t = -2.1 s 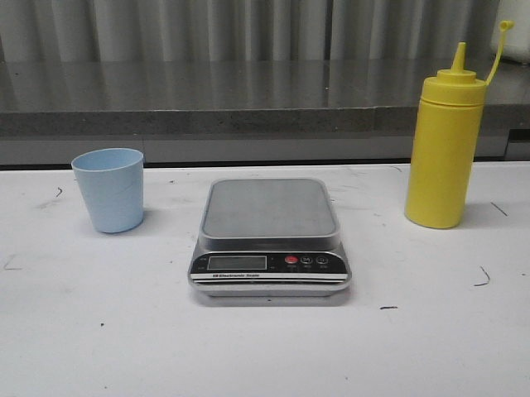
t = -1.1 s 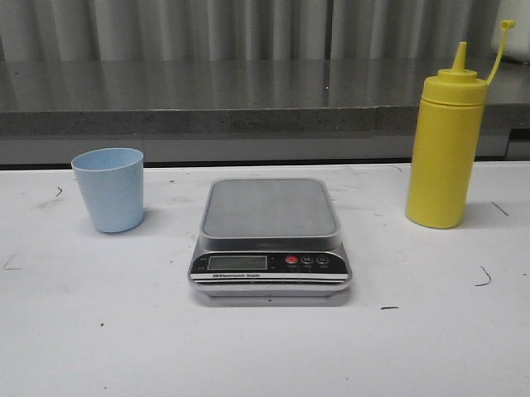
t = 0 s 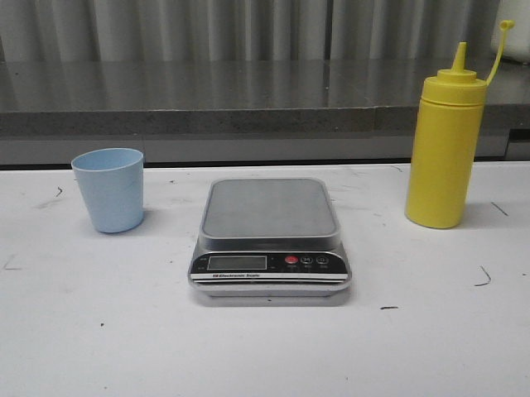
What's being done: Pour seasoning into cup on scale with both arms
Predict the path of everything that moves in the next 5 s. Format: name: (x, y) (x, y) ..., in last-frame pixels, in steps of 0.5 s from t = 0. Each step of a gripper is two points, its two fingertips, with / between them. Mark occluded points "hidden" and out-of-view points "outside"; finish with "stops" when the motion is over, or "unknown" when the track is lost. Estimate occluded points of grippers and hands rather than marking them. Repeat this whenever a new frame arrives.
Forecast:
light blue cup: (110, 190) (110, 190) (110, 190) (110, 190) (110, 190) (113, 169) (152, 108) (248, 138) (257, 160) stops
robot's left gripper: outside outside outside (28, 134)/(74, 137) (63, 170)/(101, 173) (81, 166)/(83, 166) (125, 75)/(127, 75) (221, 130)/(222, 130) (230, 142)/(235, 143) (207, 78)/(242, 79) outside

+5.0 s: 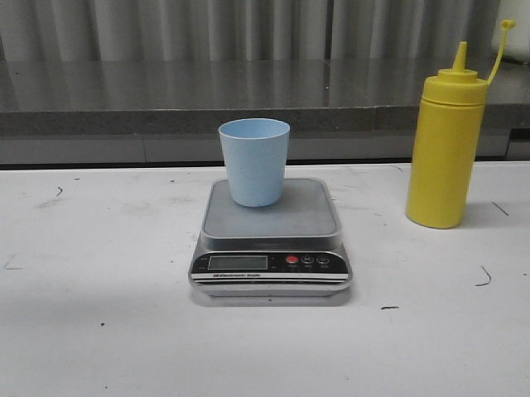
yellow squeeze bottle: (446, 144) (446, 144) (446, 144) (446, 144) (446, 144) (446, 144) (446, 144) (452, 96) (455, 55) (426, 57) (397, 59)
robot's right gripper: outside outside outside (527, 118)/outside (475, 141)/outside (445, 157)/(504, 157) (411, 161)/(463, 162) (414, 160)/(456, 161) (435, 89)/(470, 60) (404, 93)/(423, 61) (409, 99)/(414, 59)

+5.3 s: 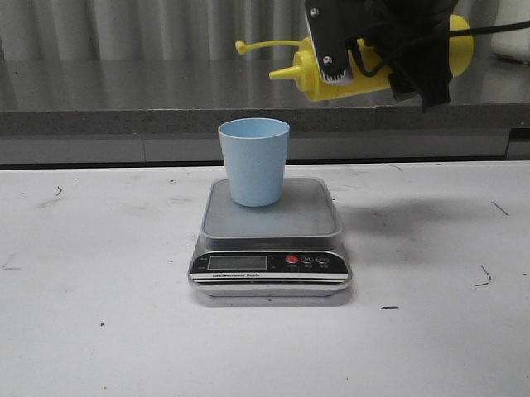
yellow squeeze bottle: (379, 60) (387, 50) (396, 40) (424, 64) (457, 99) (468, 128) (451, 141) stops
robot's right gripper: (400, 84)/(389, 42) (396, 87)/(381, 46) (390, 89)/(405, 46) (474, 48)/(516, 27) (480, 118)/(522, 114) (424, 152)/(459, 147) (413, 166)/(446, 161) (415, 178)/(457, 171) (450, 182)/(503, 180) outside outside

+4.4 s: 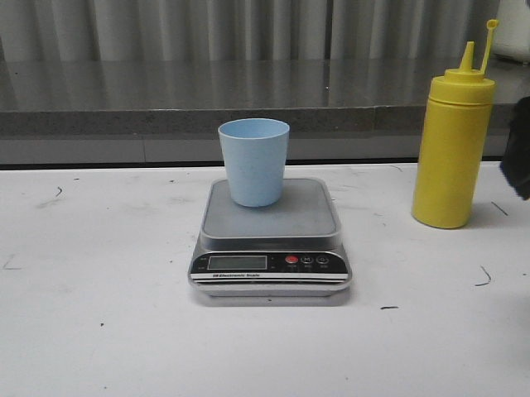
robot's right gripper: (526, 162)/outside outside outside stops

